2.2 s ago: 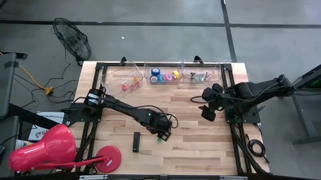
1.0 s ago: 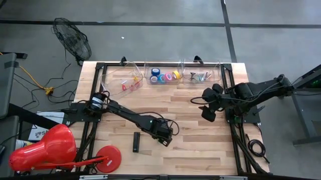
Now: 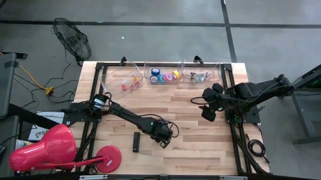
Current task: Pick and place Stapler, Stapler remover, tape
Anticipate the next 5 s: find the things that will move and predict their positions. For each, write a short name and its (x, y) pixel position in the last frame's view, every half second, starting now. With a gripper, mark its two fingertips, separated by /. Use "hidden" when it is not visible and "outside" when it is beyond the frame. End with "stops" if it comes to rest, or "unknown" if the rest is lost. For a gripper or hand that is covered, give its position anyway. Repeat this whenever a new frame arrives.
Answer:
robot's left gripper: (157, 137)/(159, 138) (149, 124)/(150, 125) (137, 93)/(138, 94) (131, 73)/(132, 73) (127, 76)/(128, 77) (125, 80)/(128, 81) (128, 73)/(134, 77) (132, 74)/(138, 77) (132, 93)/(139, 97) (130, 114)/(138, 116) (131, 127)/(139, 129)
robot's right gripper: (200, 108)/(203, 99) (200, 107)/(203, 99) (199, 106)/(203, 97) (199, 102)/(203, 94) (198, 98)/(204, 91) (198, 97)/(204, 90) (198, 99)/(204, 91) (198, 99)/(204, 92) (198, 100)/(204, 93) (198, 101)/(204, 94) (199, 103)/(204, 96)

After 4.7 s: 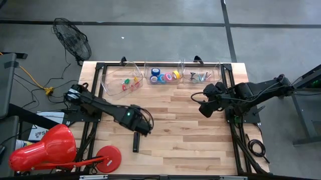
black stapler: (136, 142) (136, 142) (136, 142) (136, 142) (136, 143) (136, 138) (131, 109) (125, 86) (123, 80) (121, 80) (120, 80)
robot's left gripper: (130, 120)/(138, 122) (131, 130)/(139, 132) (132, 133)/(140, 135) (134, 138)/(141, 140) (135, 140)/(140, 141) (137, 135)/(141, 136) (132, 102)/(136, 104) (127, 80)/(130, 82) (123, 75)/(126, 78) (121, 74)/(124, 77) (121, 77)/(124, 79)
robot's right gripper: (199, 102)/(204, 95) (199, 104)/(204, 96) (199, 104)/(204, 96) (199, 104)/(204, 96) (199, 104)/(204, 96) (199, 103)/(204, 96) (199, 101)/(204, 94) (198, 100)/(204, 93) (198, 97)/(204, 90) stops

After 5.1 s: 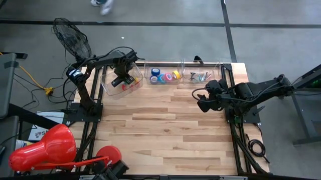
robot's left gripper: (121, 77)/(124, 80) (121, 76)/(125, 80) (122, 73)/(127, 77) (130, 68)/(135, 71) (141, 78)/(145, 83) (136, 84)/(139, 90) (132, 87)/(135, 92) (130, 89)/(132, 93) (131, 92)/(133, 96) (134, 105)/(133, 111) (131, 115)/(128, 121)
robot's right gripper: (198, 95)/(205, 89) (198, 95)/(205, 89) (198, 95)/(204, 89) (195, 96)/(201, 90) (199, 92)/(206, 87) (192, 106)/(194, 101) (204, 99)/(204, 93) (204, 99)/(203, 93) (201, 103)/(201, 97) stops

